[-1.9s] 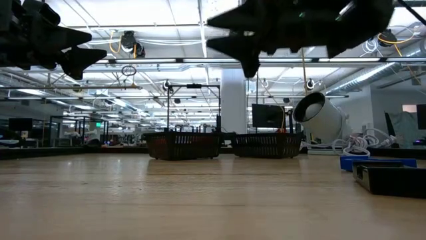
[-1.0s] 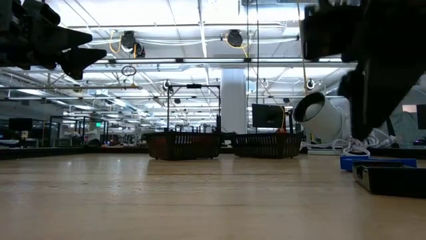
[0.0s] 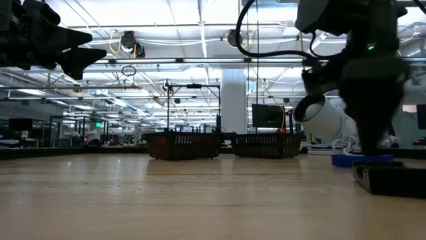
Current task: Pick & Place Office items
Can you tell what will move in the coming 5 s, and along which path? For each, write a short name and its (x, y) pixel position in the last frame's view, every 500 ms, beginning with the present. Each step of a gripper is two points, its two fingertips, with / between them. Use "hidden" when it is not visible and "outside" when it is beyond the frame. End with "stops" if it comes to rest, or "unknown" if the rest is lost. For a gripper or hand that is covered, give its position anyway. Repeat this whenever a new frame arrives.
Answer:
blue box: (362, 161) (351, 160) (351, 160) (351, 160) (350, 160) (349, 161) (311, 137) (274, 115) (271, 118) (280, 129) (280, 130)
robot's right gripper: (365, 158)/(366, 160) (329, 152)/(330, 150) (355, 155)/(356, 152) (357, 169)/(356, 165) (380, 188)/(377, 181) (388, 190)/(384, 185) (345, 163)/(344, 162) (259, 102)/(265, 106) (268, 121)/(276, 123) (276, 128)/(283, 129) (279, 132)/(286, 133)

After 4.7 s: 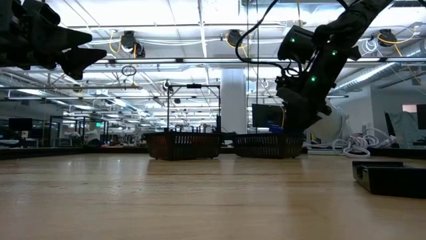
blue box: (283, 132) (278, 129) (274, 126) hidden hidden hidden hidden hidden hidden hidden hidden
black stapler: (393, 179) (393, 179) (393, 179) (393, 179) (393, 179) (393, 179) (393, 179) (392, 176) (391, 170) (389, 161) (386, 151)
robot's right gripper: (280, 132)/(287, 134) (275, 129)/(283, 131) (270, 125)/(278, 128) (268, 124)/(276, 127) (242, 92)/(248, 101) (235, 23)/(234, 43) outside outside/(333, 23) (409, 157)/(365, 154) (421, 179)/(376, 175) (402, 190)/(370, 179)

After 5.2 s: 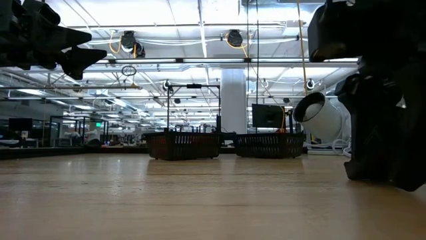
black stapler: (382, 147) (389, 145) (336, 101) (284, 57) (254, 65) (255, 92) (259, 115) (259, 121) (258, 123) hidden hidden
robot's right gripper: (405, 191)/(367, 178) (397, 188)/(366, 178) (367, 177)/(362, 175) (273, 77)/(272, 79) (238, 72)/(240, 73) (246, 100)/(247, 100) (252, 123)/(254, 123) (253, 125)/(255, 125) (248, 122)/(254, 122) stops

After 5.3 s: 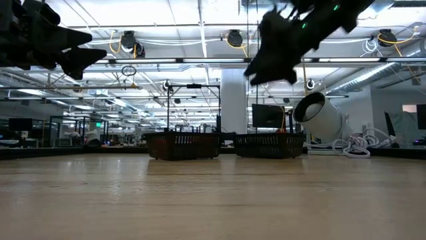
robot's right gripper: (243, 75)/(248, 84) (280, 5)/(277, 18) (306, 11)/(300, 23) outside/(324, 14) (348, 7)/(338, 22) (360, 8)/(348, 23) (362, 6)/(347, 22) (362, 8)/(347, 24) (361, 11)/(346, 27) (358, 24)/(343, 39) (383, 4)/(359, 21)

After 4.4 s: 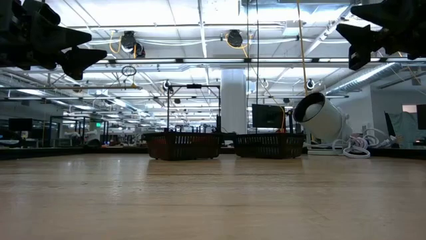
robot's right gripper: (359, 21)/(344, 36) (379, 9)/(357, 25) outside/(366, 6) outside/(365, 8) (388, 1)/(363, 19) (386, 13)/(362, 29) (388, 8)/(363, 26) outside/(379, 15) (386, 23)/(363, 39) (377, 45)/(358, 58) (378, 46)/(358, 59)

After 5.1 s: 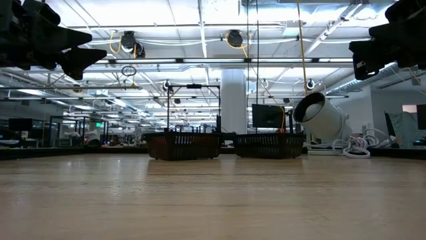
robot's left gripper: (107, 52)/(92, 38) (108, 50)/(92, 35) (107, 51)/(94, 35) (105, 64)/(86, 47) (98, 56)/(73, 38) (98, 57)/(73, 39) (98, 56)/(73, 41) (99, 62)/(75, 48) (100, 65)/(75, 50) (100, 55)/(77, 39) (99, 55)/(74, 38)

